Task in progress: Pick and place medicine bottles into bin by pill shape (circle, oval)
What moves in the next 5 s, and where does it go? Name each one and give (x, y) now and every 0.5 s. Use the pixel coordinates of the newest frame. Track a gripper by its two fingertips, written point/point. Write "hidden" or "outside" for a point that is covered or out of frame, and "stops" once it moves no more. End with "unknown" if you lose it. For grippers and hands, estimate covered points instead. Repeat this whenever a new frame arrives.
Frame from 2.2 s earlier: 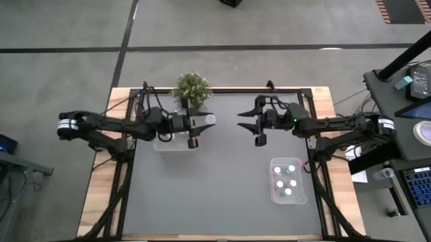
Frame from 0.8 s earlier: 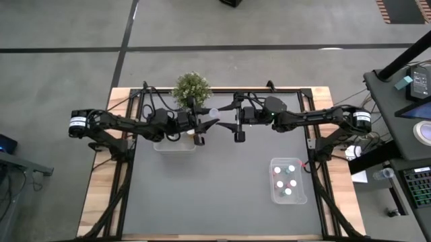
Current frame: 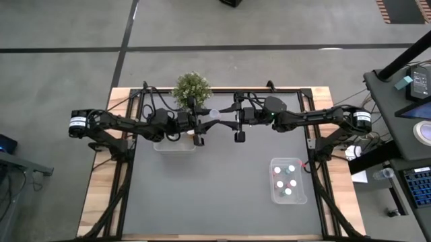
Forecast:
white medicine bottle: (215, 116) (214, 117) (220, 118) (220, 123) (219, 124) (218, 124) (213, 124) (208, 125) (189, 123) (182, 120) (182, 119)
robot's left gripper: (217, 112)/(218, 119) (217, 111)/(219, 123) (210, 113)/(211, 126) (213, 120)/(213, 129) (216, 123)/(217, 132) (218, 124)/(219, 129) (218, 124)/(219, 129) (215, 123)/(215, 129) (189, 119)/(190, 125) (182, 116)/(183, 123) (182, 115)/(184, 121)
robot's right gripper: (216, 120)/(216, 113) (216, 121)/(216, 114) (223, 120)/(223, 113) (223, 116)/(221, 118) (219, 120)/(217, 124) (218, 120)/(217, 124) (219, 120)/(216, 124) (221, 114)/(219, 116) (216, 119)/(217, 108) (190, 121)/(190, 111) (182, 122)/(182, 112)

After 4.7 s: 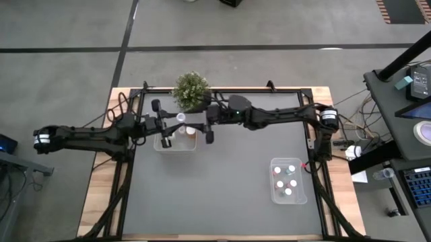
white medicine bottle: (181, 119) (182, 118) (182, 118) (182, 120) (181, 126) (176, 136) (176, 138) (177, 138) (178, 138) (181, 138) (183, 139)
robot's left gripper: (182, 115)/(183, 121) (183, 114)/(184, 120) (184, 113)/(186, 119) (179, 111)/(183, 123) (167, 105)/(173, 117) (159, 103)/(165, 114) (156, 104)/(162, 115) stops
robot's right gripper: (186, 123)/(186, 112) (181, 121)/(181, 112) (181, 119)/(181, 113) (181, 120)/(182, 113) (179, 126)/(180, 120) (173, 137)/(174, 132) (174, 138)/(175, 133) (174, 140)/(175, 134) (175, 141)/(176, 134) (174, 140)/(176, 133) (192, 141)/(192, 132)

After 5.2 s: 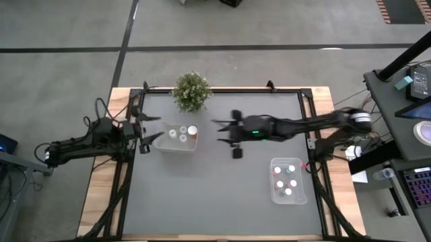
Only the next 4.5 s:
robot's left gripper: (163, 118)/(166, 131) (167, 129)/(167, 142) stops
robot's right gripper: (216, 138)/(216, 131) (261, 135)/(262, 129) (278, 136)/(278, 130) (270, 145)/(270, 139) stops

